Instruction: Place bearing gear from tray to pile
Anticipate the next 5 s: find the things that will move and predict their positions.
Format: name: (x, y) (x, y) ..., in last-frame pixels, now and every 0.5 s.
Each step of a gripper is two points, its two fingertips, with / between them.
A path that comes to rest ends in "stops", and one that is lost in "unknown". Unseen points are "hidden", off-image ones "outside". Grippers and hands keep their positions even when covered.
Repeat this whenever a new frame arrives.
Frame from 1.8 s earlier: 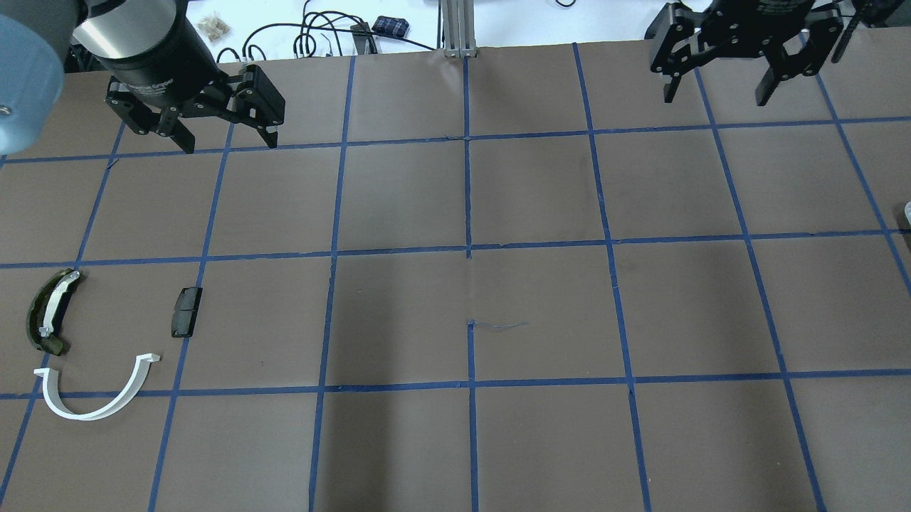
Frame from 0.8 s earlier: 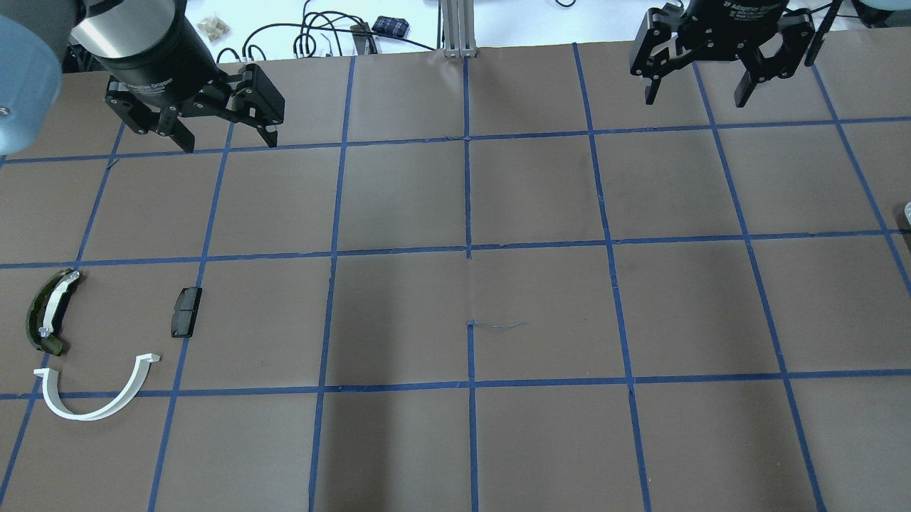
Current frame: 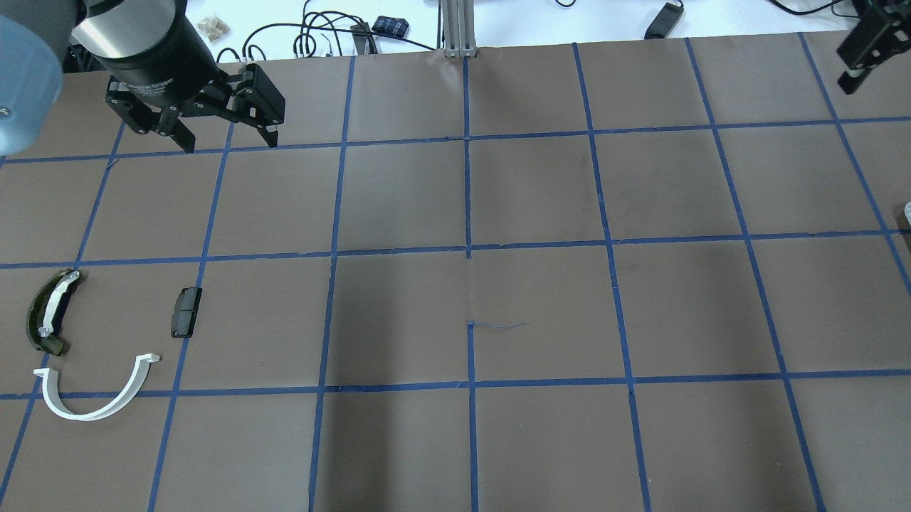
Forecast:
robot's right gripper: (856, 87)/outside outside outside outside outside outside outside outside (895, 180)/(904, 174) (682, 167)/(694, 164) (514, 205)/(526, 205)

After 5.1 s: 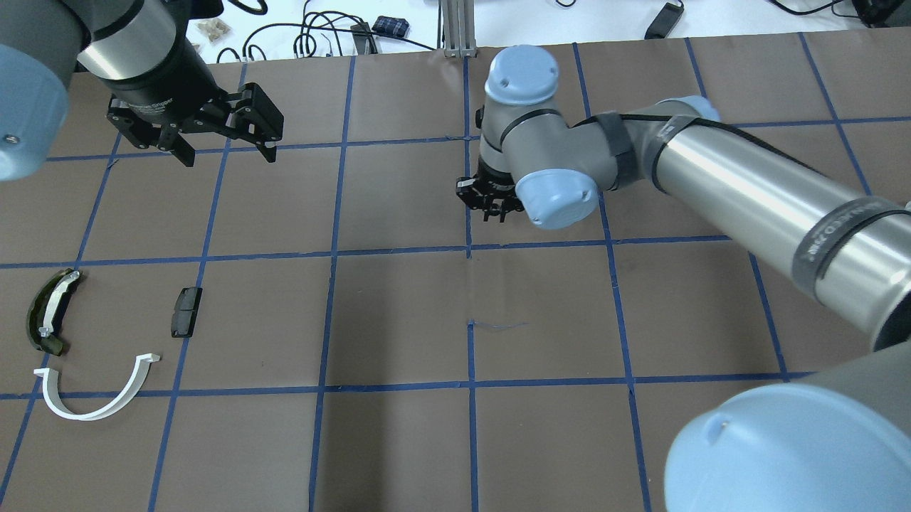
small black bearing gear: (494, 218) (481, 227) (468, 236) (465, 238) (465, 238) (465, 238) (465, 238) (465, 238) (464, 239) (462, 241) (391, 224)
robot's left gripper: (198, 160)/(272, 155) (197, 160)/(271, 156) (197, 161)/(271, 157) (231, 167)/(300, 160) (353, 176)/(411, 168) (435, 202)/(486, 195) (447, 229)/(496, 225) (449, 235)/(493, 231) (453, 242)/(482, 240) (457, 245)/(469, 244) (385, 221)/(398, 221)
robot's right gripper: (494, 214)/(507, 215) (466, 237)/(483, 237) (551, 171)/(599, 166) (741, 147)/(797, 135) outside outside outside outside outside outside outside

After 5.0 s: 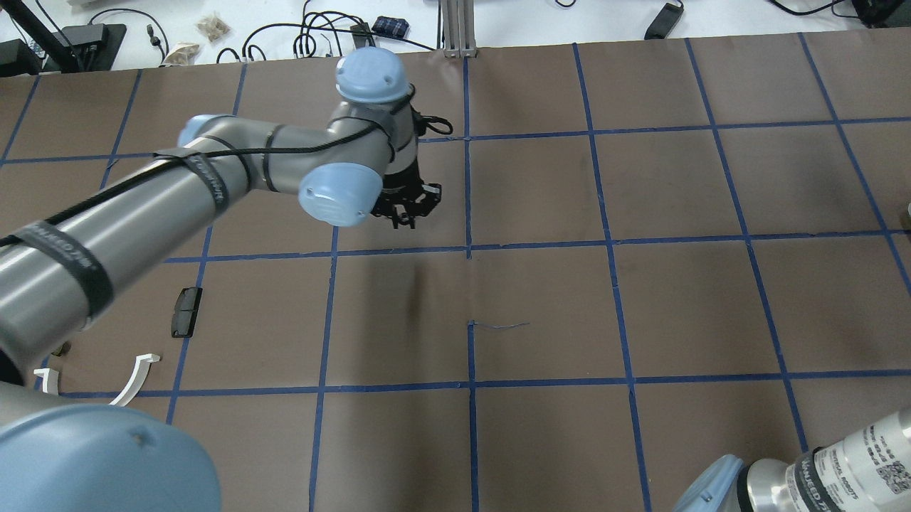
small black bearing gear: (403, 223) (270, 242) (181, 287) (161, 308) (144, 326) (144, 326) (144, 326) (144, 326) (144, 326) hidden hidden
small black bearing gear: hidden hidden (712, 136) (577, 186) (460, 233) stops
robot's left gripper: (395, 223)/(408, 223) (266, 240)/(280, 240) (177, 290)/(190, 289) (138, 325)/(151, 324) (120, 320)/(153, 317) (147, 263)/(187, 263) (237, 235)/(281, 231) (332, 217)/(377, 209) (416, 232)/(459, 221) (443, 236)/(483, 226) (445, 234)/(475, 228)
robot's right gripper: outside (893, 154)/(904, 149) (709, 134)/(722, 131) (545, 177)/(558, 179) (458, 229)/(470, 231) (465, 210)/(498, 214) (527, 156)/(586, 160) (630, 141)/(709, 148) (645, 155)/(727, 162) stops

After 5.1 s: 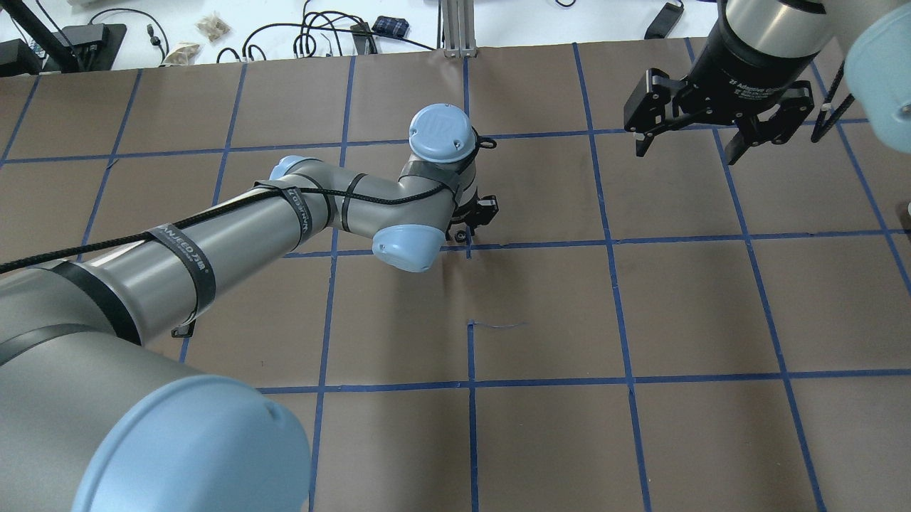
small black bearing gear: (460, 236) (460, 237) (450, 237) (320, 197) (179, 237) (96, 312) (105, 329) (119, 334) (128, 340) stops
robot's left gripper: (447, 234)/(473, 229) (449, 238)/(471, 233) (444, 238)/(457, 236) (316, 199)/(330, 198) (177, 236)/(191, 236) (93, 310)/(105, 311) (103, 328)/(115, 329) (119, 335)/(131, 335) (107, 321)/(133, 323) (137, 255)/(179, 260) (191, 198)/(248, 197)

